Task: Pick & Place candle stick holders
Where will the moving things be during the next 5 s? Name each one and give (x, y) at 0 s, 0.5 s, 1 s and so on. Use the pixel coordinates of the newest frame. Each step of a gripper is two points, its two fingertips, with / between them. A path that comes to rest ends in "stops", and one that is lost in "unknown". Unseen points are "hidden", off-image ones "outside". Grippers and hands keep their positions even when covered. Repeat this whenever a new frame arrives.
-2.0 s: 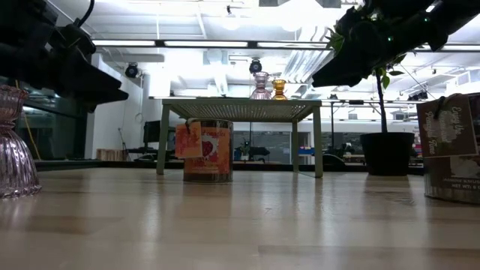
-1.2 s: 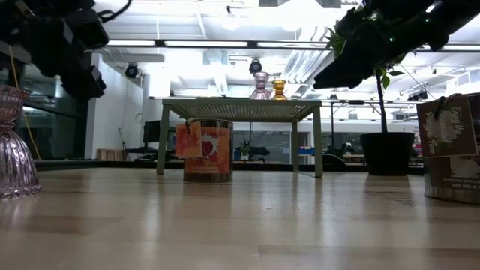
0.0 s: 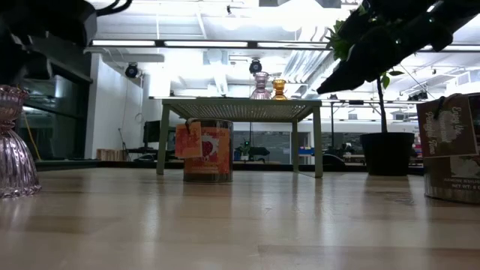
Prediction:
robot's right gripper: (321, 86)/(316, 92) (327, 89)/(320, 94) (335, 97)/(327, 100) (340, 96)/(332, 98) (341, 93)/(333, 96) stops

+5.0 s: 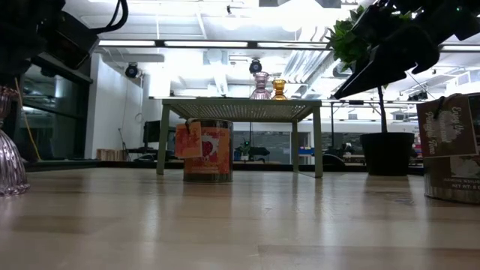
pink ribbed glass candlestick holder: (2, 142) (72, 115) (141, 83) (152, 77) (155, 78) (161, 79) (174, 74) (186, 68) (190, 66) (191, 66) (193, 73)
robot's left gripper: outside (69, 89)/(70, 87) (128, 64)/(128, 61) (138, 58)/(139, 56) (141, 60)/(142, 58) (146, 61)/(147, 59) (155, 59)/(155, 58) (168, 50)/(169, 48) (173, 47)/(174, 45) (173, 47)/(174, 45) (171, 49)/(174, 41)
robot's right gripper: (343, 93)/(335, 97) (342, 83)/(332, 89) (323, 47)/(308, 60) (281, 20)/(267, 36) (209, 31)/(204, 45) (180, 42)/(180, 53) (176, 48)/(175, 58) (171, 48)/(170, 56) (172, 50)/(170, 55) (171, 49)/(170, 54) (174, 58)/(173, 62)

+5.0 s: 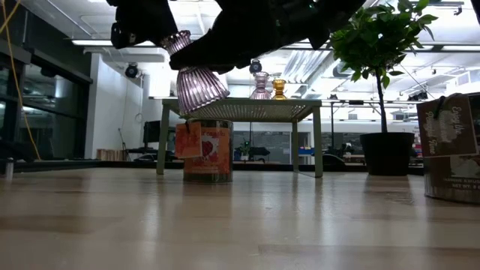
pink ribbed glass candlestick holder: (193, 73) (223, 69) (276, 54) (295, 68) (292, 75) (289, 82) (287, 87) (287, 89) (281, 90) (282, 90) (286, 90)
robot's left gripper: (171, 49)/(174, 41) (168, 32)/(170, 25) (139, 43)/(142, 41) (125, 71)/(127, 69) (128, 69)/(131, 67) (141, 76)/(143, 75) (145, 80)/(147, 79) (146, 79)/(148, 78) stops
robot's right gripper: (174, 58)/(173, 62) (206, 56)/(205, 60) (265, 43)/(265, 47) (284, 63)/(288, 65) (278, 77)/(283, 79) (278, 82)/(284, 84) (275, 86)/(280, 87) (276, 87)/(282, 89) (275, 93)/(281, 95) (275, 94)/(282, 96) (282, 84)/(292, 88)

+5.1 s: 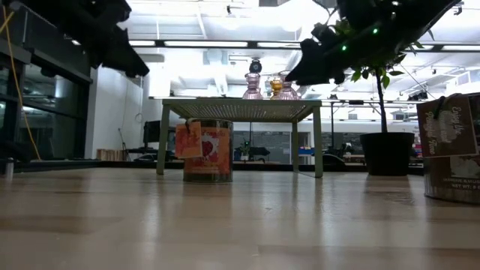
robot's left gripper: (147, 71)/(148, 68) (120, 70)/(119, 65) (107, 73)/(106, 68) (55, 67)/(51, 60) outside outside outside outside outside outside outside
robot's right gripper: (285, 80)/(295, 84) (296, 70)/(304, 75) (309, 69)/(315, 73) (311, 70)/(316, 74) (316, 77)/(319, 80) (322, 83)/(323, 86) stops

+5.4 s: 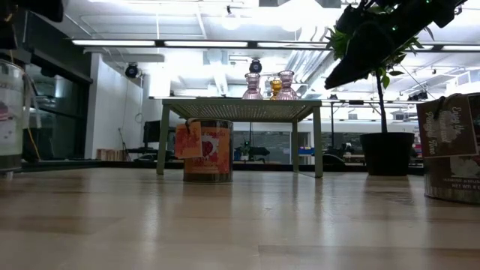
scented candle tin with white label: (3, 117) (14, 118) (18, 119) (19, 118) (20, 117) (27, 113) (56, 98) (87, 87) (139, 49) (178, 57) (203, 85)
robot's left gripper: outside (8, 84)/(8, 84) (14, 85)/(14, 85) (14, 85)/(14, 85) (14, 85)/(14, 85) (23, 79)/(23, 79) (51, 75)/(51, 75) (86, 66)/(86, 66) (132, 30)/(132, 30) (173, 43)/(173, 43) (196, 73)/(196, 73)
robot's right gripper: (325, 84)/(324, 88) (328, 88)/(327, 92) (327, 89)/(327, 92) (327, 89)/(327, 91) (327, 89)/(327, 91) (330, 90)/(330, 93) (349, 71)/(342, 81) (352, 67)/(344, 78) (352, 69)/(344, 79) stops

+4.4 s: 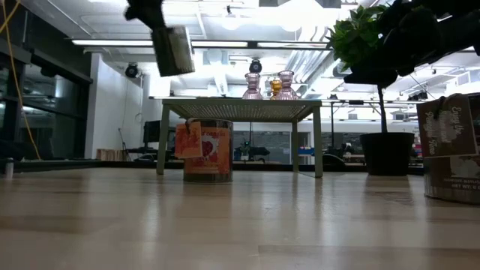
scented candle tin with white label: (173, 51) (198, 79) (215, 87) (226, 90) stops
robot's left gripper: (165, 37)/(165, 37) (193, 66)/(193, 66) (212, 74)/(212, 74) (223, 75)/(223, 75) (228, 84)/(228, 84) (227, 83)/(227, 83) (207, 62)/(207, 62) (184, 39)/(184, 39) (157, 56)/(157, 56) (140, 90)/(140, 90) (147, 97)/(147, 97)
robot's right gripper: (350, 69)/(344, 80) (350, 69)/(344, 80) (350, 73)/(346, 85) (350, 74)/(346, 86) (350, 74)/(346, 86) (351, 76)/(347, 88) (351, 77)/(347, 88) (351, 77)/(347, 88) (355, 84)/(351, 94) (366, 90)/(360, 99) (379, 76)/(368, 92)

